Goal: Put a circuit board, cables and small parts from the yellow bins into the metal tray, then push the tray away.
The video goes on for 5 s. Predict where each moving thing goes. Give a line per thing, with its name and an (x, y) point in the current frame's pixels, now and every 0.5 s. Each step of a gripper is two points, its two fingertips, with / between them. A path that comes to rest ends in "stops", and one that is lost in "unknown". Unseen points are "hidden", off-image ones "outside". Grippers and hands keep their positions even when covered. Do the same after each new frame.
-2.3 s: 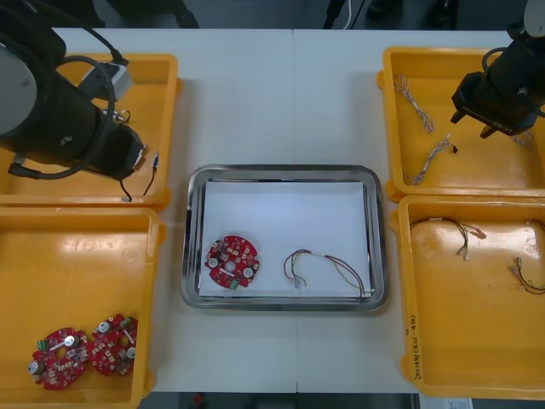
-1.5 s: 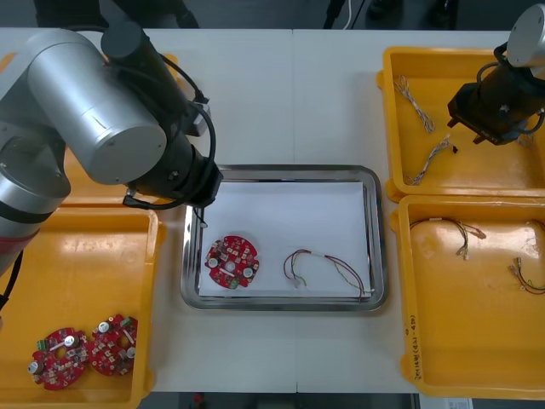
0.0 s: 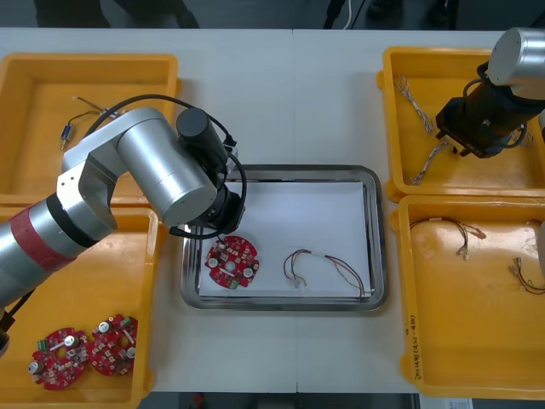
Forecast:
white twisted cable: (432, 160) (435, 162) (441, 159) (467, 155) (478, 154) (479, 153) (477, 148) (476, 145) stops
robot's left gripper: (225, 219)/(215, 216) (237, 220)/(213, 212) (227, 204)/(201, 198) (189, 180)/(160, 178) (141, 158)/(112, 154) (118, 154)/(91, 151) (120, 146)/(97, 138) (133, 151)/(111, 142) (143, 165)/(122, 154) (150, 174)/(130, 162) (143, 169)/(136, 165)
robot's right gripper: (439, 140)/(459, 155) (445, 150)/(453, 156) (452, 149)/(453, 150) (488, 139)/(490, 140) (499, 141)/(500, 142) (498, 140)/(500, 141) (496, 128)/(497, 129) (492, 123)/(502, 130) (488, 123)/(510, 138) (482, 124)/(507, 135) (466, 151)/(490, 161)

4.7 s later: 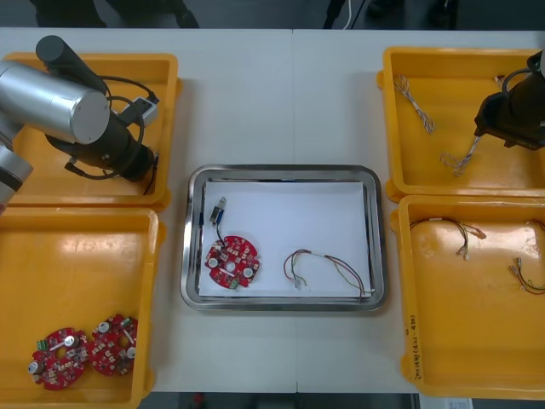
silver and blue connector with black wire: (130, 163) (117, 161) (103, 160) (123, 164) (142, 168) (160, 172) (163, 176) stops
white twisted cable: (473, 145) (472, 146) (472, 147) (473, 147) (474, 148) (476, 149) (494, 138) (500, 110) (455, 100) (405, 123) (360, 150)
robot's left gripper: (143, 170)/(136, 165) (142, 170)/(135, 166) (114, 164)/(107, 161) (105, 148)/(97, 144) (131, 145)/(121, 142) (175, 174)/(166, 171) stops
robot's right gripper: (478, 135)/(503, 145) (461, 155)/(484, 165) (468, 149)/(491, 161) (463, 150)/(486, 161) (463, 150)/(481, 160) (472, 155)/(473, 155) (494, 139)/(494, 139) (503, 103)/(504, 103) (456, 90)/(456, 90) (399, 130)/(400, 129) (363, 150)/(363, 149)

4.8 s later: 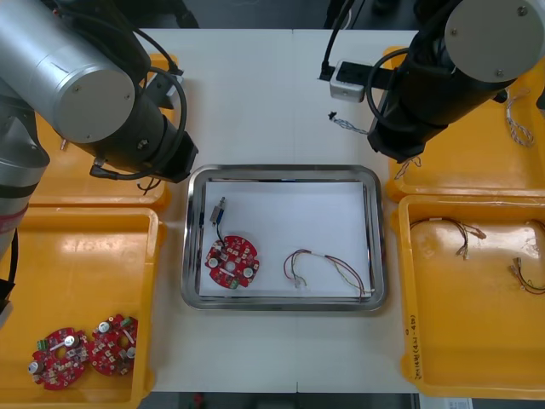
silver and blue connector with black wire: (163, 175) (163, 174) (163, 174) (163, 173) (163, 173) (163, 173) (163, 173) (163, 173) (165, 174) (184, 181) (216, 193)
white twisted cable: (378, 141) (332, 164) (318, 191) (317, 200) (320, 208) stops
robot's left gripper: (176, 172)/(167, 170) (176, 171)/(166, 169) (177, 171)/(167, 169) (176, 170)/(166, 168) (177, 170)/(167, 169) (177, 171)/(167, 169) (177, 171)/(167, 169) (177, 171)/(167, 169) (178, 171)/(168, 169) (180, 173)/(170, 171) (217, 186)/(207, 186)
robot's right gripper: (378, 141)/(378, 140) (335, 160)/(335, 159) (323, 187)/(322, 186) (315, 197)/(315, 196) (314, 204)/(314, 203) (321, 211)/(320, 198) (332, 230)/(330, 202) (343, 205)/(354, 177) (393, 159)/(418, 140) (494, 154)/(528, 149) outside

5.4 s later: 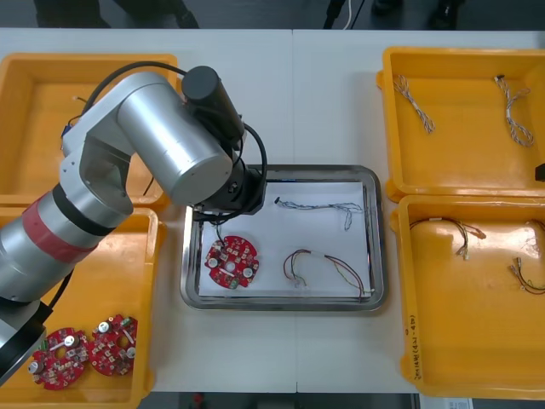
silver and blue connector with black wire: (241, 203) (245, 212) stops
robot's left gripper: (244, 204)/(234, 203) (256, 216)/(248, 215) (265, 219)/(239, 216) (255, 207)/(227, 205) (204, 174)/(174, 178) (138, 145)/(108, 148) (91, 156)/(60, 158) (49, 201)/(15, 204) (20, 247)/outside (17, 253)/outside (17, 253)/outside
robot's right gripper: (537, 177)/outside (536, 184)/outside (536, 184)/outside (536, 184)/outside (529, 182)/outside (474, 185)/(505, 182) (392, 205)/(416, 188) (331, 247)/(341, 217) (311, 273)/(309, 240) (297, 300)/(293, 268) (295, 325)/(292, 293)

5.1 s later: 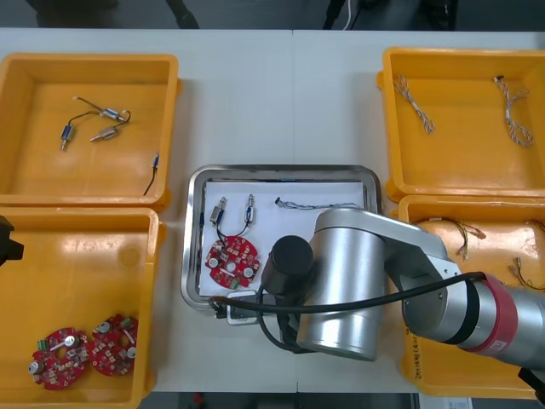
silver and blue connector with black wire: (218, 216) (218, 216) (218, 216) (217, 218) (216, 219) (213, 211) (209, 200) (211, 183) (217, 157) (218, 132) (219, 111)
silver and blue connector with black wire: (246, 216) (246, 216) (246, 216) (245, 216) (244, 217) (241, 209) (238, 198) (239, 180) (245, 154) (245, 130) (245, 109)
white twisted cable: (323, 209) (323, 209) (323, 209) (322, 209) (321, 209) (317, 201) (313, 188) (314, 170) (318, 148) (317, 124) (316, 105)
metal tray: (284, 238) (284, 238) (284, 238) (284, 238) (283, 239) (280, 230) (276, 217) (279, 198) (283, 172) (282, 145) (281, 124)
round red circuit board: (232, 262) (232, 262) (232, 262) (232, 262) (232, 263) (228, 255) (225, 244) (229, 224) (233, 196) (233, 169) (233, 148)
multicoloured wire harness: hidden hidden (326, 270) (326, 270) (325, 270) (322, 261) (319, 247) (321, 227) (323, 201) (321, 179) hidden
robot's right gripper: (293, 328)/(291, 297) (290, 332)/(287, 302) (287, 324)/(285, 294) (290, 323)/(288, 294) (290, 311)/(290, 303) (290, 305)/(290, 296) (283, 287)/(283, 279) (288, 265)/(288, 258) (289, 235)/(289, 228) (287, 206)/(287, 199) (285, 183)/(285, 176)

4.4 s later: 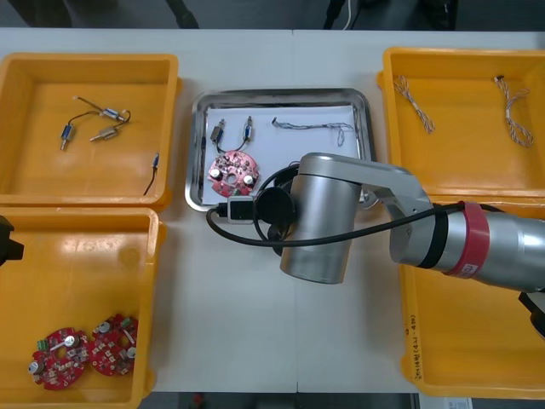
silver and blue connector with black wire: (218, 136) (219, 116) (220, 97) (218, 89) (218, 80) (216, 82) (214, 84) stops
silver and blue connector with black wire: (245, 134) (245, 114) (246, 95) (244, 88) (244, 79) (242, 81) stops
white twisted cable: (317, 128) (316, 109) (315, 92) (313, 84) (312, 78) (310, 78) stops
metal tray: (282, 149) (281, 128) (280, 111) (278, 101) (277, 93) (276, 94) stops
round red circuit board: (233, 174) (233, 152) (234, 133) (231, 123) (231, 114) (230, 117) (230, 119) stops
multicoloured wire harness: (321, 179) hidden hidden hidden hidden hidden hidden (312, 125) stops
robot's right gripper: (287, 211)/(287, 204) (285, 188)/(285, 182) (283, 166)/(284, 160) (279, 155)/(280, 149) (278, 146)/(278, 140) (278, 152)/(278, 147) (278, 152)/(278, 146) (282, 162)/(281, 136) (277, 173)/(278, 143) (313, 190)/(321, 155) (371, 156)/(397, 132)

